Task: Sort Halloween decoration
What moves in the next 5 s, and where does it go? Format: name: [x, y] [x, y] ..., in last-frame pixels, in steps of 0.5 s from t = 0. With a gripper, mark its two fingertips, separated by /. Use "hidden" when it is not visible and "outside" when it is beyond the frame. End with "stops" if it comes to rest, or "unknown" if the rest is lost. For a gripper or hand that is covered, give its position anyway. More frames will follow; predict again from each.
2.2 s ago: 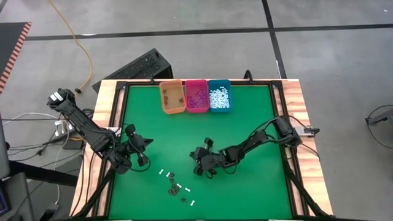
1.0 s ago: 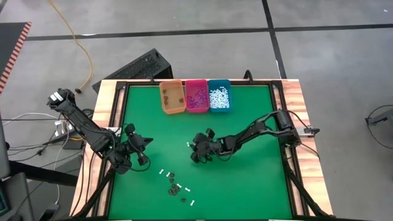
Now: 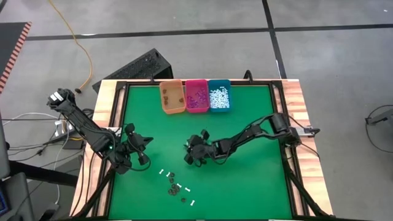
robot's right gripper: [184, 144]/[187, 140] [189, 148]/[191, 145] [190, 146]/[190, 146] [185, 140]/[187, 138] [183, 143]/[187, 138] [187, 142]/[187, 142] [186, 140]/[186, 139] [198, 111]/[198, 111] [214, 95]/[216, 93] [194, 124]/[196, 120] [182, 183]/[182, 178]

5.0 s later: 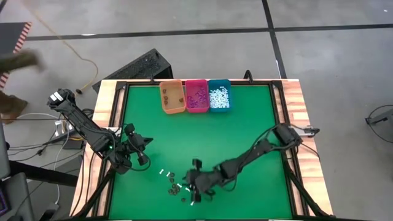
small white toy bone: [187, 189] hidden hidden hidden hidden hidden hidden [185, 148] stops
robot's right gripper: [182, 183]/[182, 178] [187, 189]/[188, 184] [187, 192]/[188, 187] [188, 190]/[188, 190] [192, 166]/[192, 166] [199, 136]/[199, 136] [183, 149]/[183, 144] [184, 149]/[183, 141] [186, 150]/[185, 143] [186, 152]/[184, 146] [186, 150]/[186, 148]

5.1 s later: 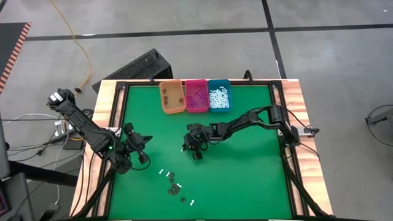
small white toy bone: [182, 149] [182, 149] hidden [187, 130] [187, 130] hidden [192, 125] [189, 117] hidden hidden hidden
robot's right gripper: [186, 149]/[186, 148] [183, 147]/[183, 147] [184, 130]/[184, 130] [183, 132]/[183, 128] [186, 133]/[186, 127] [187, 133]/[187, 133] [186, 127]/[186, 127] [197, 110]/[197, 110] [188, 117]/[188, 117] [184, 112]/[184, 112] [187, 111]/[187, 110]

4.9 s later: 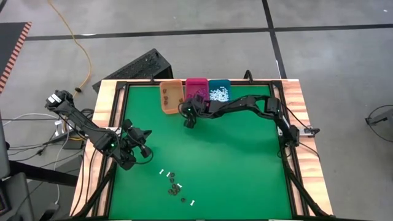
small white toy bone: hidden hidden hidden hidden [192, 123] [192, 123] hidden [165, 120] [170, 120] [177, 119] [182, 128]
robot's left gripper: [153, 131]/[153, 131] [153, 131]/[153, 131] [153, 132]/[153, 132] [153, 132]/[153, 132] [153, 131]/[153, 131] [152, 130]/[153, 131] [152, 130]/[153, 132] [152, 129]/[153, 130] [160, 126]/[160, 126] [172, 118]/[172, 118] [179, 115]/[179, 115]
robot's right gripper: [186, 110]/[186, 110] [188, 113]/[188, 113] [187, 124]/[187, 124] [189, 128]/[189, 127] [187, 127]/[189, 119] [190, 126]/[193, 119] [192, 127]/[192, 125] [188, 125]/[188, 125] [191, 120]/[191, 119] [207, 127]/[207, 126] [211, 134]/[211, 133]

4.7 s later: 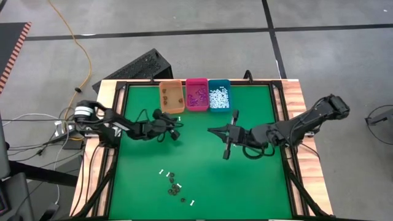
small white toy bone: [179, 118] [183, 134] [187, 150] [191, 167] [194, 186] [195, 190] [195, 190] [195, 190] [195, 190] [194, 190] [192, 188]
robot's left gripper: [177, 119]/[177, 119] [182, 116]/[182, 116] [189, 132]/[189, 132] [191, 156]/[191, 156] [178, 146]/[178, 146] [175, 146]/[175, 146] stops
robot's right gripper: [208, 129]/[208, 129] [212, 138]/[212, 137] [214, 140]/[214, 139] [209, 152]/[210, 151] [192, 185]/[192, 180] [196, 190]/[196, 184] [191, 182]/[191, 178] [196, 191]/[196, 185] [195, 194]/[195, 185] [196, 190]/[197, 187] [194, 187]/[194, 187]

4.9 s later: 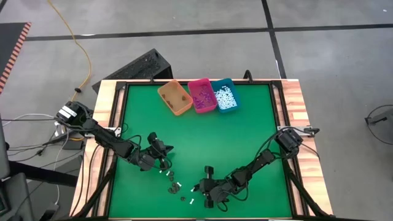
small white toy bone: [193, 190] [189, 182] [205, 139] hidden hidden hidden hidden hidden hidden hidden hidden
robot's right gripper: [195, 188]/[195, 188] [191, 181]/[191, 180] [204, 143]/[204, 142] [225, 96]/[226, 95] [212, 111]/[215, 106] [193, 187]/[192, 180] [190, 213]/[187, 207] [192, 202]/[190, 198] [194, 197]/[194, 197] [189, 189]/[189, 189] [197, 156]/[197, 156]

